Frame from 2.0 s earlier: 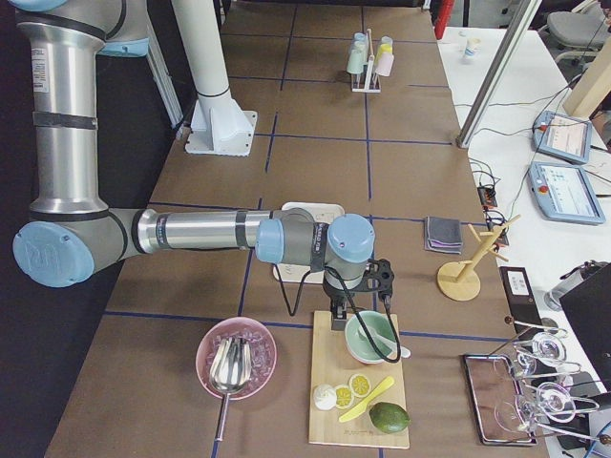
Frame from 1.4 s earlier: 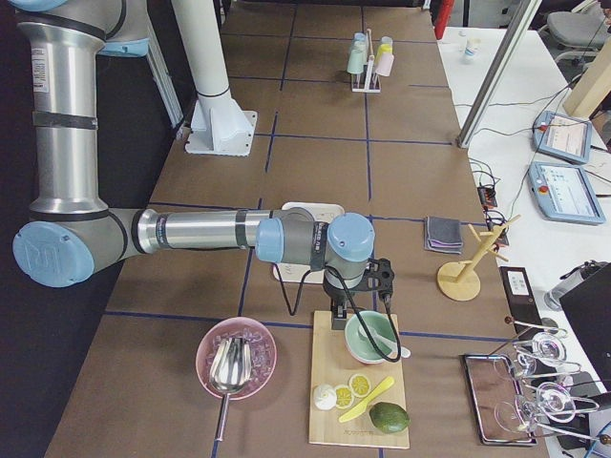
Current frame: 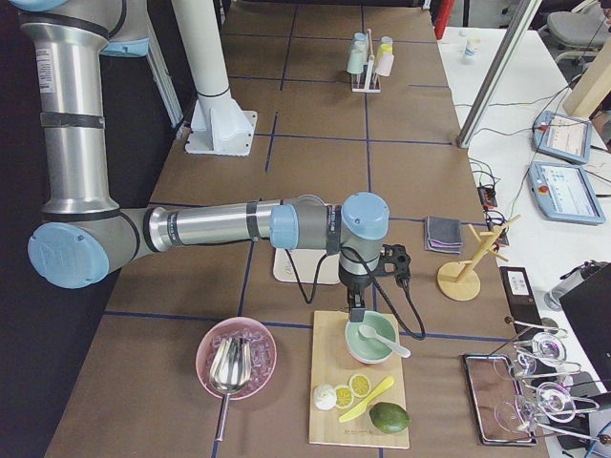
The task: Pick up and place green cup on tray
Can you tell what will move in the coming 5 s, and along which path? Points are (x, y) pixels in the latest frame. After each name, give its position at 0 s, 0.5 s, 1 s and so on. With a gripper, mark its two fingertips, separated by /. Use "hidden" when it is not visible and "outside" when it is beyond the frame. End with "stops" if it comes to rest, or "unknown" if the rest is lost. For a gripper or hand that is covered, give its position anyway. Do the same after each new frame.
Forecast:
cream rectangular tray: (310, 242) (310, 242) (310, 242) (310, 242) (310, 242) (310, 242) (310, 242) (310, 242) (313, 242) (318, 232) (325, 212)
robot's right gripper: (351, 283)/(354, 317) (350, 262)/(350, 294) (338, 248)/(335, 277) (324, 256)/(319, 283) (314, 263)/(309, 289) (308, 268)/(304, 293) (310, 269)/(306, 293) (310, 274)/(307, 290) (308, 281)/(307, 284) (310, 274)/(310, 276) (315, 250)/(315, 251)

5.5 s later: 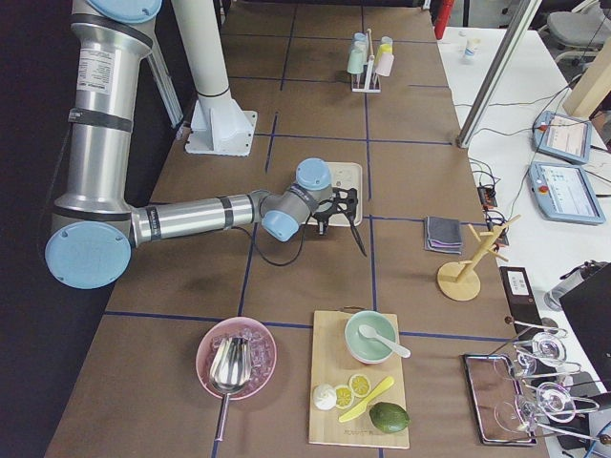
cream rectangular tray: (332, 193) (332, 165) (333, 144) (337, 137) (336, 134) (331, 132) (329, 135) stops
robot's right gripper: (326, 225)/(326, 226) (332, 193)/(332, 194) (334, 169)/(334, 171) (339, 161)/(338, 162) (333, 160)/(333, 161) (329, 157)/(329, 158) (326, 156)/(326, 160) (328, 143)/(325, 163) (333, 136)/(329, 156) (340, 133)/(335, 153) (346, 139)/(342, 158)

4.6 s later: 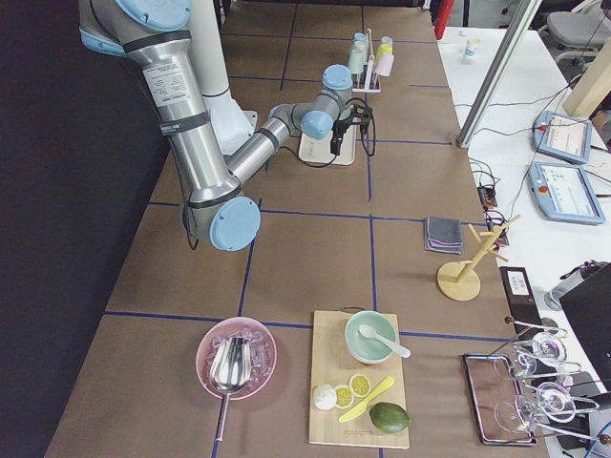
robot's left gripper: outside outside/(356, 6) outside/(353, 7) (360, 9)/(344, 21) (353, 32)/(337, 35) (354, 48)/(340, 43) (354, 61)/(342, 52) (354, 66)/(342, 56) (358, 64)/(345, 55) (362, 66)/(349, 58) (362, 67)/(349, 58)
robot's right gripper: (343, 134)/(337, 154) (346, 142)/(343, 161) (347, 161)/(347, 181) (346, 193)/(351, 214) (343, 213)/(349, 236) stops

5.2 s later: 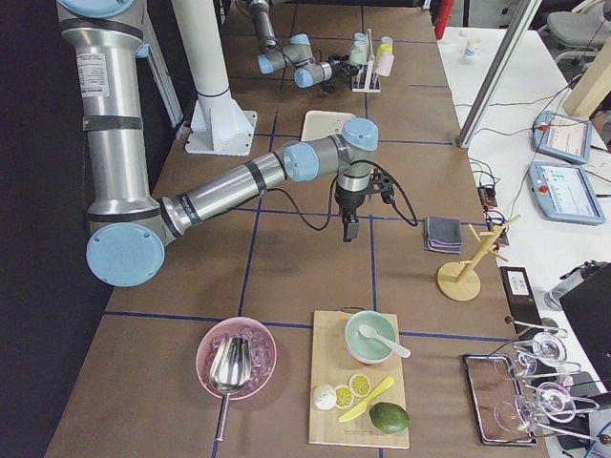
light green cup: (356, 61) (356, 61) (356, 61) (357, 60) (357, 60) (358, 58) (358, 56) (359, 54) (359, 52) stops
robot's left gripper: (362, 67)/(350, 58) (364, 65)/(352, 58) (365, 67)/(352, 59) (365, 66)/(353, 59) (366, 65)/(355, 58) (367, 63)/(357, 57) (368, 61)/(359, 56) (369, 59)/(359, 54) (369, 58)/(360, 52) (369, 55)/(359, 49) (368, 50)/(359, 45)

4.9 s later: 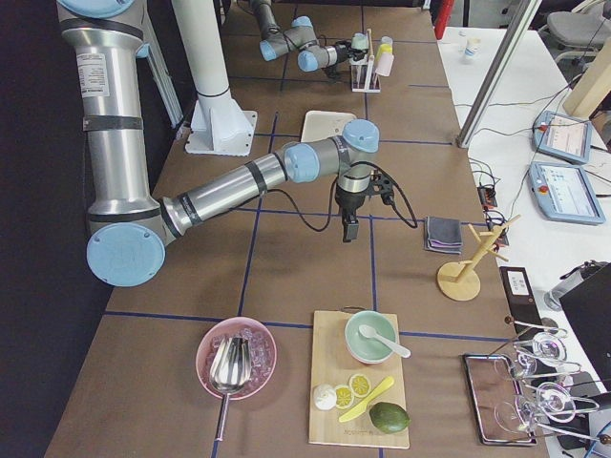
light green cup: (359, 48) (359, 48) (358, 48) (358, 49) (359, 46) (361, 50) (364, 59) (359, 74) (353, 87) (351, 93) (349, 100)
robot's left gripper: (368, 51)/(359, 45) (369, 41)/(360, 36) (371, 30)/(361, 27) (369, 33)/(358, 37) (368, 37)/(357, 48) (366, 45)/(357, 59) (370, 60)/(363, 73) (365, 78)/(358, 89) (358, 94)/(350, 102) (358, 103)/(350, 110) (357, 107)/(349, 113)

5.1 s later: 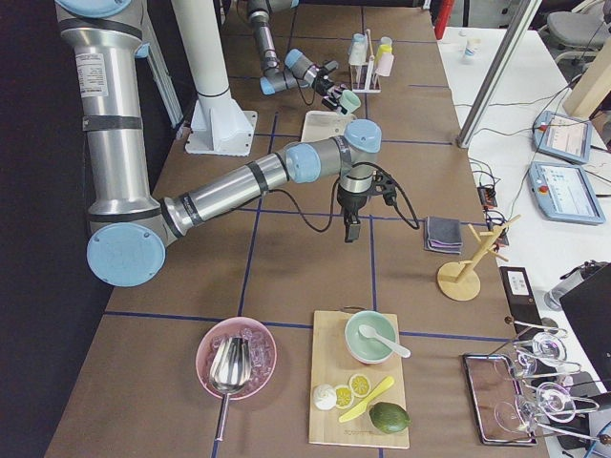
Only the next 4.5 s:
light green cup: (348, 101) (342, 106) (338, 111) (335, 116) (335, 117) (335, 117) (335, 117) (335, 118) (335, 123) (334, 127)
robot's left gripper: (356, 107)/(348, 114) (347, 111)/(339, 118) (345, 115)/(338, 123) (343, 120)/(335, 127) stops

